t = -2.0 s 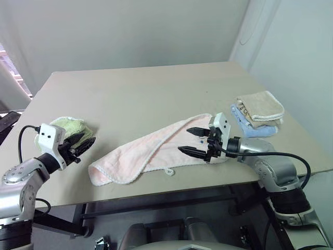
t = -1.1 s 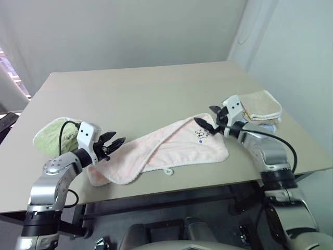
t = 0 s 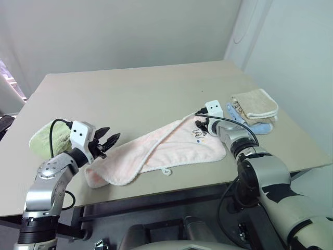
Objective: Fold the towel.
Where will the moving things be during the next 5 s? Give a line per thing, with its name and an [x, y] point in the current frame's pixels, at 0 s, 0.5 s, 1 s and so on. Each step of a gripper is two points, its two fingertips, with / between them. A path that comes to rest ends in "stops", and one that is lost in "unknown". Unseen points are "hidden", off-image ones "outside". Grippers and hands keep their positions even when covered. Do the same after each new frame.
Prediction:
pink towel: [157, 150] [154, 150] [158, 136] [161, 116] [161, 115] [159, 117] [149, 128] [149, 99] [140, 87] [146, 119] [146, 144]
left gripper: [110, 128]/[120, 133] [105, 134]/[115, 140] [110, 148]/[119, 156] [134, 154]/[141, 165] [137, 161]/[143, 170] [132, 157]/[134, 160] [95, 126]/[96, 127] [89, 78]/[91, 80] [79, 79]/[80, 80] [81, 122]/[82, 124] [81, 151]/[83, 152]
right gripper: [201, 115]/[196, 122] [199, 111]/[197, 113] [198, 84]/[196, 86] [195, 54]/[193, 56] [193, 53]/[191, 55] [195, 55]/[193, 57] [204, 67]/[203, 69] [209, 66]/[208, 68] [211, 63]/[210, 65] [212, 92]/[211, 93] [216, 131]/[214, 133]

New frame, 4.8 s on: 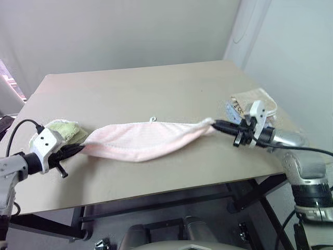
pink towel: [146, 140] [147, 150] [146, 151] [145, 148] stops
left gripper: [83, 145]/[84, 146] [79, 159]/[80, 160] [82, 152]/[83, 153] [86, 142]/[88, 143] [88, 142]/[90, 143] [94, 140]/[99, 145] [102, 137]/[112, 148] [115, 137]/[125, 151] [121, 139]/[130, 153] stops
right gripper: [213, 123]/[211, 125] [220, 144]/[219, 145] [218, 143]/[217, 144] [212, 131]/[210, 132] [206, 127]/[205, 128] [207, 129]/[204, 128] [211, 133]/[208, 129] [209, 144]/[205, 136] [204, 151]/[201, 139] stops

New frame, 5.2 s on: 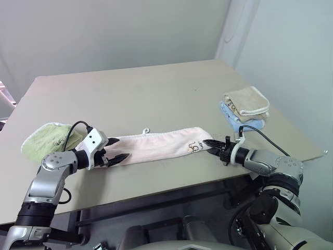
pink towel: [144, 147] [157, 147] [165, 147] [156, 147] [150, 147] [149, 148] stops
left gripper: [120, 140]/[130, 154] [118, 140]/[128, 155] [117, 140]/[127, 154] [116, 139]/[127, 153] [115, 143]/[125, 156] [115, 143]/[125, 157] [114, 144]/[125, 157] [125, 141]/[133, 152] [142, 137]/[146, 143] [161, 135]/[162, 136] [165, 150]/[166, 152]
right gripper: [206, 150]/[203, 141] [225, 141]/[223, 138] [228, 132]/[226, 130] [191, 133]/[189, 132] [162, 147]/[161, 147] [159, 152]/[157, 152] [156, 157]/[155, 157] [160, 148]/[159, 149] [168, 136]/[167, 137] [171, 131]/[170, 132] [168, 143]/[166, 144]

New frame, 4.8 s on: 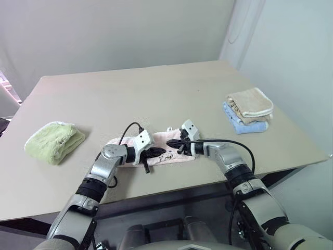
pink towel: [148, 149] [148, 149] [148, 149] [148, 149] [148, 149] [148, 149] [147, 149] [146, 149] [153, 147] [161, 145] [167, 145]
left gripper: [165, 150]/[166, 152] [165, 151]/[166, 152] [140, 130]/[147, 140] [108, 152]/[111, 150] [103, 170]/[106, 166] [108, 164]/[110, 160] [107, 161]/[109, 159] [106, 159]/[108, 157] [119, 144]/[121, 143] [146, 142]/[148, 141] [168, 149]/[170, 148]
right gripper: [167, 142]/[166, 143] [169, 143]/[166, 146] [169, 127]/[161, 137] [163, 132]/[157, 140] [160, 135]/[153, 139] [159, 134]/[152, 137] [162, 135]/[154, 139] [164, 135]/[156, 141] [173, 135]/[167, 145] [187, 138]/[179, 148] [196, 139]/[186, 148]

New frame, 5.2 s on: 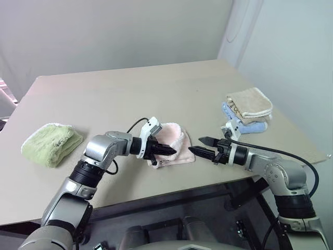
left gripper: [175, 152]/[176, 152] [177, 146]/[180, 148] [172, 131]/[178, 142] [158, 126]/[163, 139] [162, 132]/[166, 139] [164, 135]/[166, 138] [167, 136]/[169, 139] [165, 139]/[169, 146] [154, 141]/[160, 150] [130, 134]/[142, 140] [142, 140]/[151, 143]
right gripper: [198, 139]/[188, 148] [200, 139]/[190, 148] [197, 136]/[188, 143] [177, 130]/[176, 132] [173, 134]/[171, 135] [171, 134]/[170, 135] [172, 136]/[171, 137] [174, 140]/[173, 141] [176, 147]/[175, 148] [178, 142]/[177, 143] [180, 140]/[179, 140]

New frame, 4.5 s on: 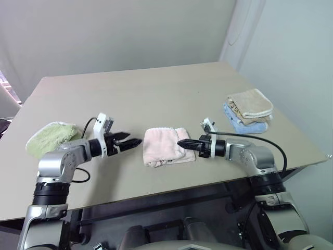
pink towel: [168, 147] [170, 147] [173, 147] [174, 147] [176, 146] [166, 143] [150, 117] [114, 107] [77, 106] [51, 107] [52, 129]
left gripper: [130, 134]/[142, 140] [142, 140]/[151, 143] [154, 146]/[160, 145] [163, 152]/[168, 148] [163, 152]/[165, 149] [155, 146]/[156, 145] [143, 115]/[145, 114] [109, 106]/[111, 104] [73, 105]/[75, 104] [48, 108]/[50, 106] [49, 138]/[50, 135]
right gripper: [178, 142]/[177, 143] [180, 140]/[179, 140] [182, 137]/[181, 137] [184, 135]/[183, 134] [183, 135]/[181, 134] [183, 133]/[181, 133] [177, 133]/[176, 133] [173, 138]/[171, 138] [169, 141]/[168, 140] [168, 143]/[167, 143] [172, 145]/[170, 145]

